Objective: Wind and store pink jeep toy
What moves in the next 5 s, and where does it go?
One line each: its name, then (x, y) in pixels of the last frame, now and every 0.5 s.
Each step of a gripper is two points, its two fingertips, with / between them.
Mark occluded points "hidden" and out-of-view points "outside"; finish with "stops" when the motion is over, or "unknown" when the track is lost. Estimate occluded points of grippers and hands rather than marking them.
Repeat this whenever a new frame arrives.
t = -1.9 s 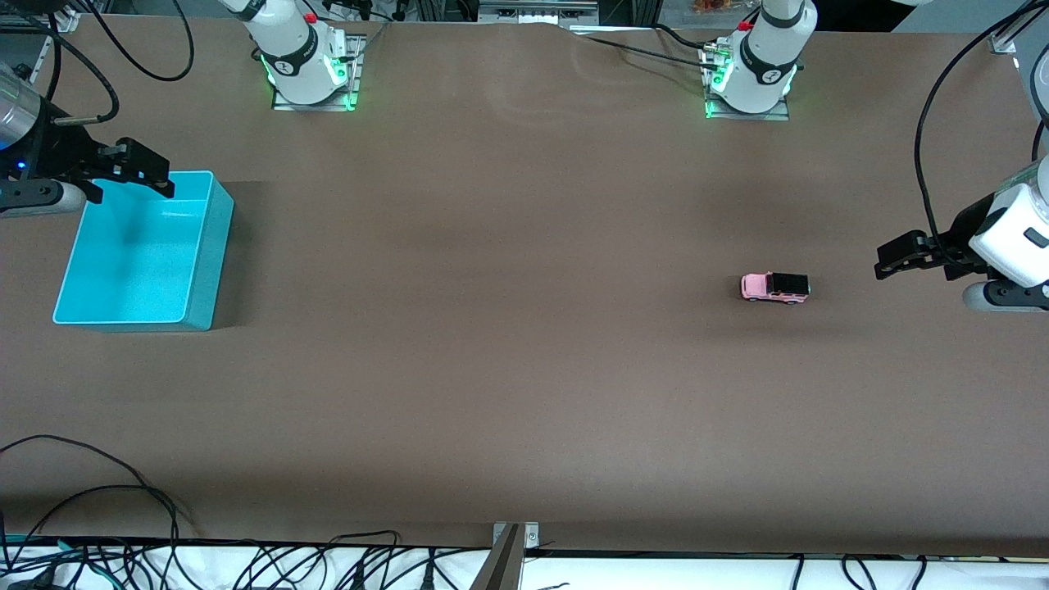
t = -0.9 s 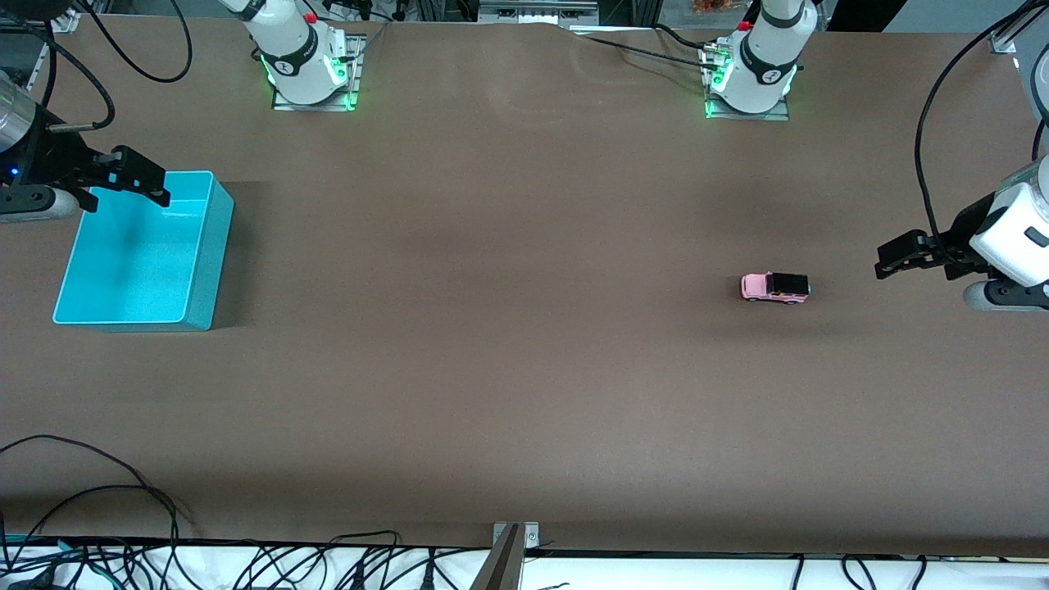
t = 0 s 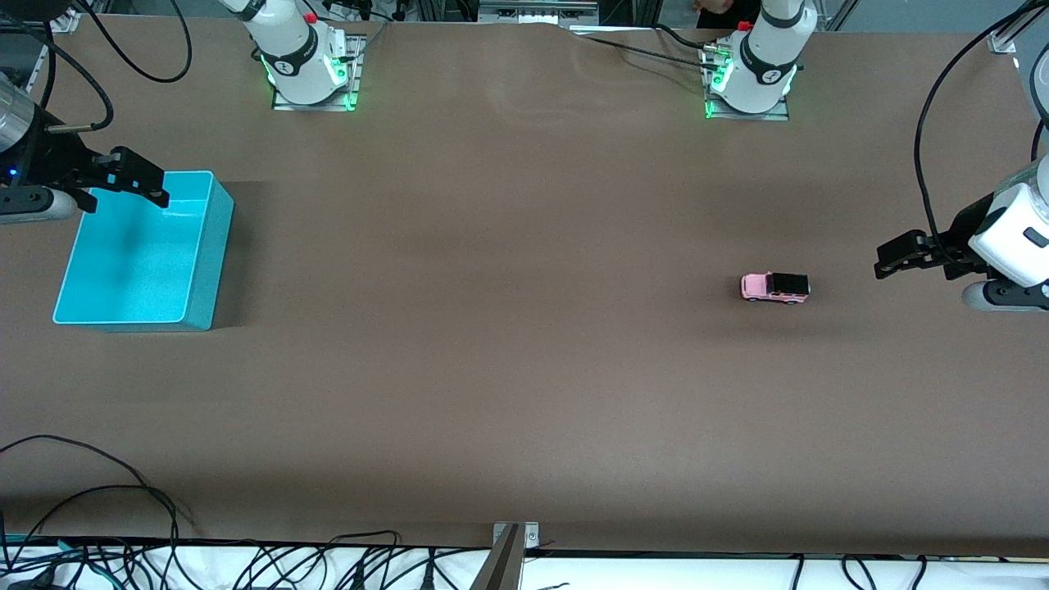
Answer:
right gripper: (877, 277)/(879, 257) (877, 277)/(879, 257) (877, 277)/(879, 258) (876, 282)/(876, 264) (869, 297)/(866, 283) (852, 315)/(857, 284) (825, 322)/(829, 278) (802, 319)/(804, 272) (790, 311)/(790, 273) (787, 306)/(787, 278) (777, 312)/(777, 285)

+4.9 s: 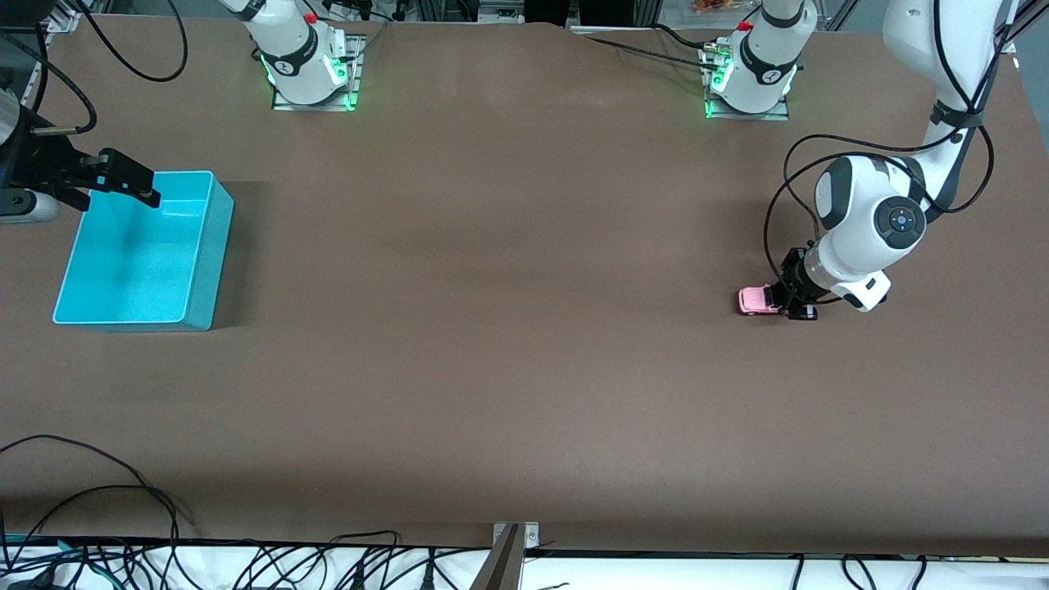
pink toy jeep: (772, 300) (726, 293) (708, 290) (710, 290) (733, 295) (769, 298) (810, 303) (819, 303) (796, 301) (758, 295) (684, 281)
right gripper: (787, 313)/(787, 287) (738, 306)/(738, 280) (718, 303)/(718, 277) (720, 303)/(720, 277) (744, 308)/(744, 282) (782, 313)/(782, 285) (824, 316)/(824, 290) (834, 318)/(834, 290) (855, 338)/(853, 295) (872, 352)/(871, 302) (890, 351)/(889, 316)

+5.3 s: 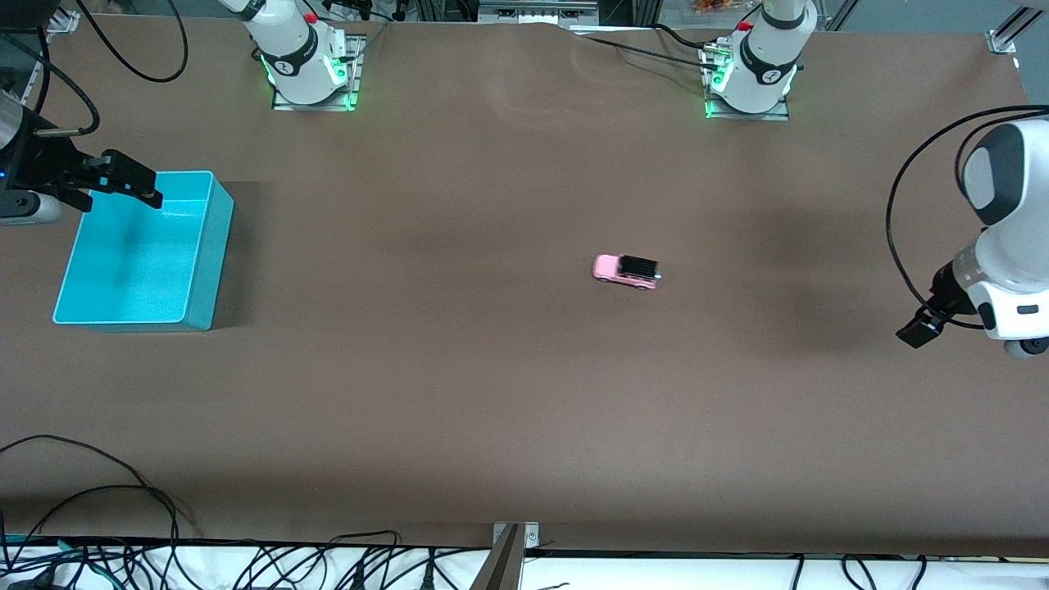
pink toy jeep: (628, 270) (503, 246) (374, 218) (262, 193) (241, 185) stops
left gripper: (161, 208)/(156, 185) (169, 206)/(164, 184) (169, 206)/(164, 184) (169, 206)/(164, 184) (169, 206)/(164, 184) (168, 208)/(163, 185) (167, 209)/(162, 186) (171, 215)/(167, 192) (192, 227)/(189, 204) (228, 236)/(226, 215) (248, 221)/(246, 196)
right gripper: (908, 346)/(900, 331) (916, 326)/(911, 311) (911, 306)/(910, 287) (906, 297)/(910, 274) stops

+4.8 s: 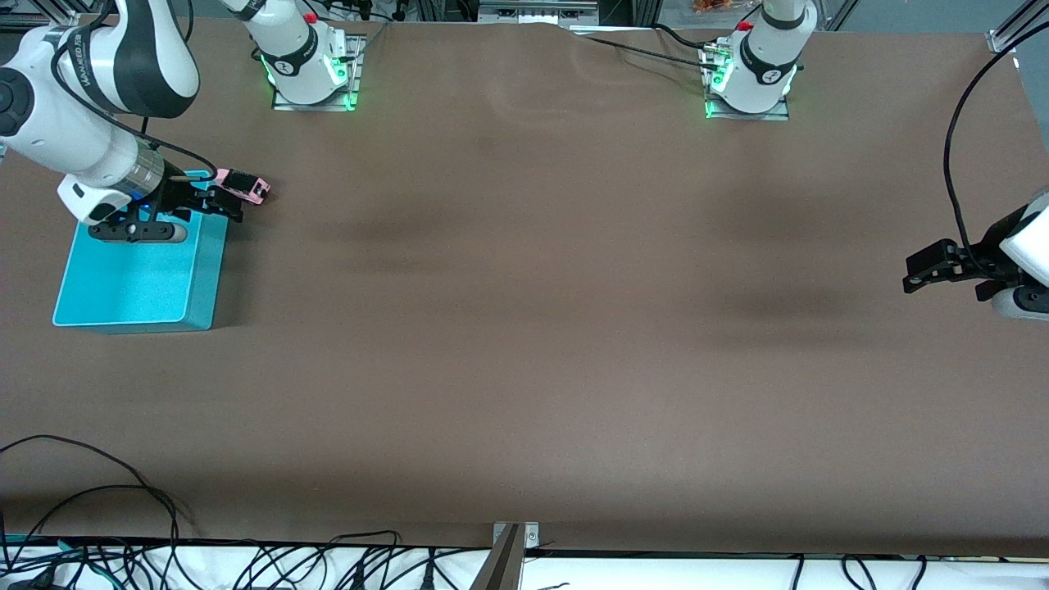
left gripper: (241, 221)/(239, 200) (257, 220)/(256, 190) (252, 221)/(259, 192) (238, 210)/(255, 181) stops

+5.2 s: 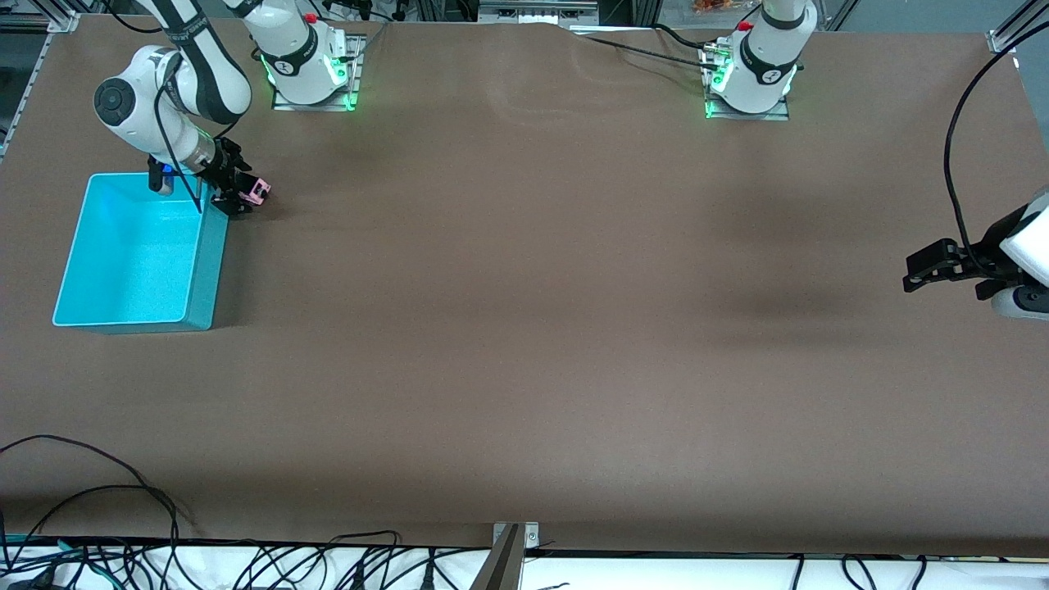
pink toy jeep: (241, 185) (238, 191) (244, 195) (251, 197) (244, 206) (215, 208) (174, 205) (130, 204) (140, 218) (121, 226) (123, 234)
left gripper: (238, 215)/(252, 182) (236, 211)/(246, 184) (241, 209)/(248, 184) (250, 210)/(254, 186) (247, 217)/(247, 193) (222, 218)/(215, 195) (182, 212)/(170, 191) (140, 205)/(124, 188) (152, 218)/(132, 204) (135, 226)/(112, 213) (138, 233)/(115, 220)

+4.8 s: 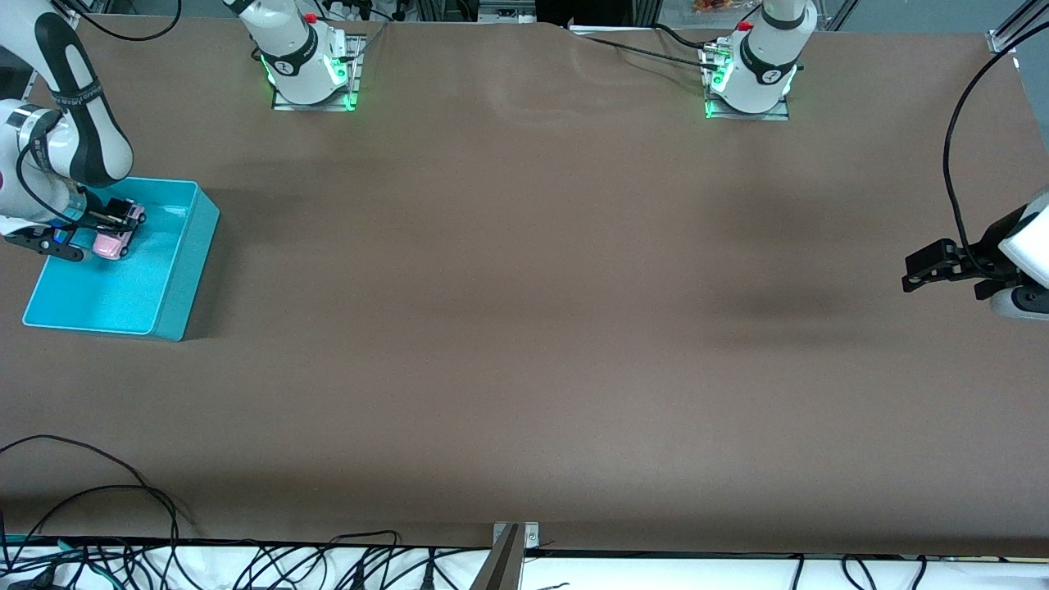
pink toy jeep: (118, 229) (129, 241) (138, 246) stops
left gripper: (133, 229)/(110, 216) (146, 239)/(123, 225) (159, 247)/(131, 225) (163, 255)/(134, 224) (164, 261)/(139, 224) (166, 263)/(148, 227) (181, 251)/(165, 220) (187, 225)/(175, 200) (182, 179)/(175, 156) (149, 141)/(143, 119) (104, 144)/(95, 121)
right gripper: (905, 290)/(908, 269) (905, 290)/(908, 269) (905, 290)/(908, 269) (907, 290)/(909, 268) (905, 289)/(907, 266) (902, 284)/(905, 261) (907, 280)/(910, 257) (918, 279)/(922, 255) (918, 275)/(924, 251) stops

